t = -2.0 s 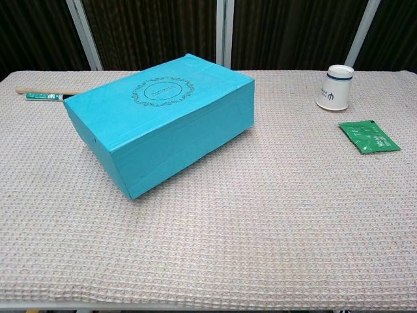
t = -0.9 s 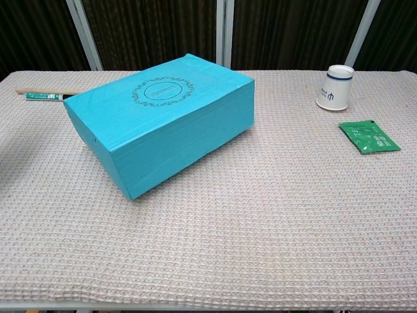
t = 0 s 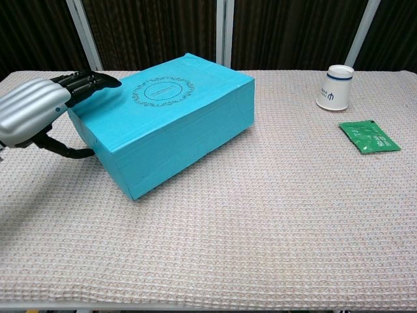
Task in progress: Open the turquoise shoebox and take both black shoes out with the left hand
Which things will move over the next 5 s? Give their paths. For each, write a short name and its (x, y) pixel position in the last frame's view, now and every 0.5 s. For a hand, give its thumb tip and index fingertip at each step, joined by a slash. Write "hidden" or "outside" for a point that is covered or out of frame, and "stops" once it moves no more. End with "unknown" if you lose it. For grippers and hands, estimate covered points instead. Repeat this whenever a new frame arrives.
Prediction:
turquoise shoebox: (162, 121) (165, 120) (163, 116) (161, 107) (147, 89) (147, 89) (151, 96) (155, 112) stops
left robot hand: (93, 152)/(121, 84) (99, 153)/(124, 85) (96, 137)/(114, 91) (84, 122)/(95, 83) (68, 104)/(68, 74) (65, 89)/(54, 71) (61, 74)/(52, 46) outside (46, 37)/(49, 12) (123, 99)/(145, 63) (140, 114)/(158, 77)

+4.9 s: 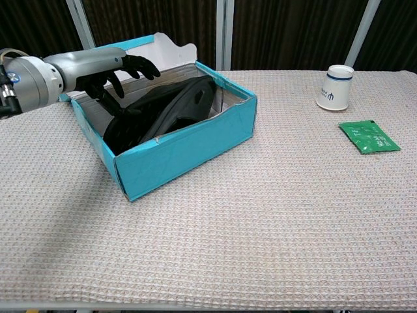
turquoise shoebox: (156, 113) (156, 113) (156, 113) (157, 115) (166, 113) (162, 113) stops
black slipper: (156, 116) (156, 116) (154, 117) (155, 118) (155, 110) (143, 76) (125, 0) (189, 40) (206, 141) (199, 180) (201, 190)
left robot hand: (140, 112)/(159, 75) (137, 119)/(154, 85) (139, 125)/(158, 96) (145, 126)/(161, 97) (143, 106)/(160, 83) (134, 63)/(145, 44) (101, 0)/(117, 0) (152, 16)/(171, 0) (188, 125)/(205, 102) (161, 106)/(174, 45) (186, 100)/(200, 50)

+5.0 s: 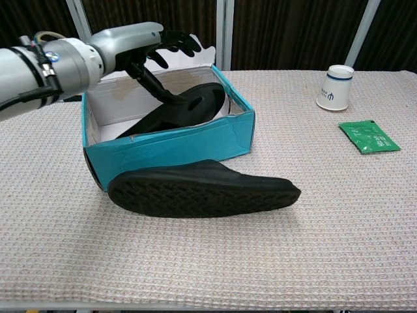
turquoise shoebox: (162, 113) (161, 113) (159, 112) (150, 108) (144, 109) stops
black slipper: (171, 120) (171, 120) (169, 121) (156, 117) (137, 106) (145, 74) (227, 37) (285, 60) (295, 113) (371, 181) (392, 201)
left robot hand: (186, 100)/(200, 50) (201, 110)/(213, 66) (193, 124)/(205, 84) (177, 117)/(192, 88) (176, 96)/(177, 67) (186, 53)/(184, 25) (274, 15)/(284, 1) (333, 54)/(338, 12) (313, 86)/(324, 39) (272, 70)/(287, 0) outside

